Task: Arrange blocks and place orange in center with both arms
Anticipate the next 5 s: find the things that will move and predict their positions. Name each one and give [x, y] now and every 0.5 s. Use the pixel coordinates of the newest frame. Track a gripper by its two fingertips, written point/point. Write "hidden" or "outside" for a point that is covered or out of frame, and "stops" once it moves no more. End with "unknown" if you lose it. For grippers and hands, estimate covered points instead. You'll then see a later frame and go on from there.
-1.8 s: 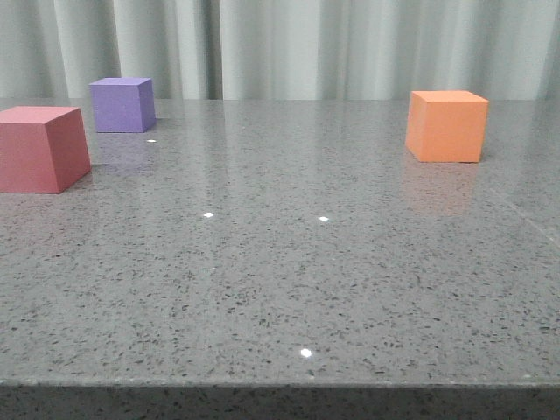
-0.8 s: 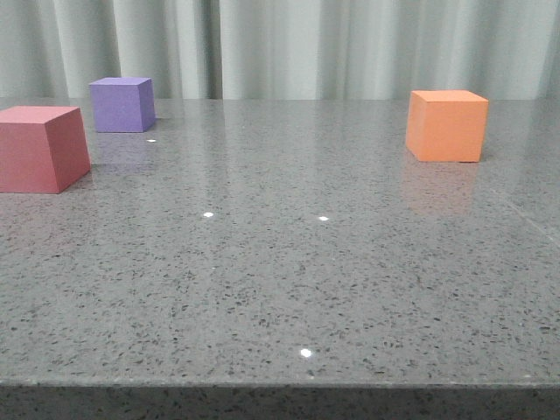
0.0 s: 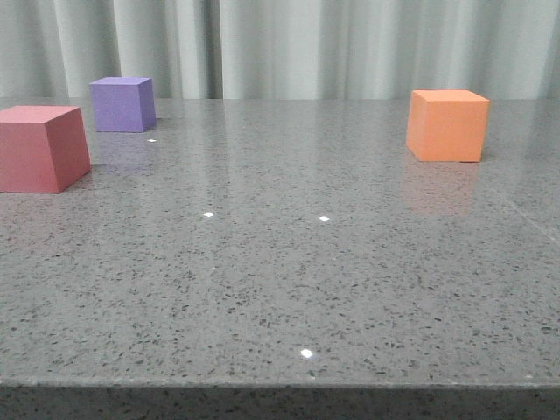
orange block: [446, 125] [446, 125] [446, 125] [447, 125] [416, 124] [338, 123] [259, 121] [256, 123] stops
right gripper: outside outside [438, 45]/[527, 53] [411, 100]/[487, 93] [384, 123]/[452, 114] [307, 121]/[371, 117] [229, 119]/[290, 120] [221, 105]/[298, 105] [248, 43]/[334, 39] [362, 8]/[453, 0] outside

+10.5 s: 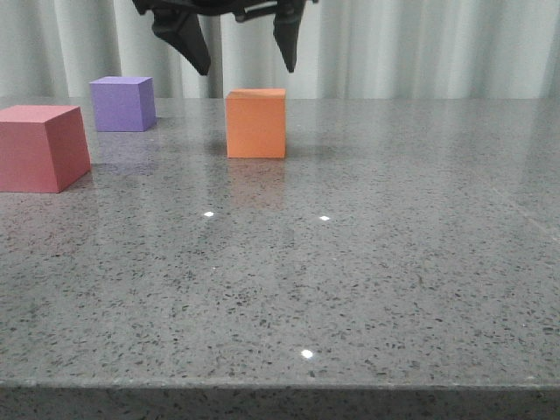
orange block: [255, 123] [255, 123] [246, 80] hidden [64, 51] [77, 89] [87, 120] stops
left gripper: [205, 74]/[291, 72] [214, 123]/[293, 125] [212, 83]/[280, 87] outside [22, 52]/[99, 59] [37, 90]/[110, 96] [47, 122]/[124, 128] [45, 106]/[132, 107] outside outside outside

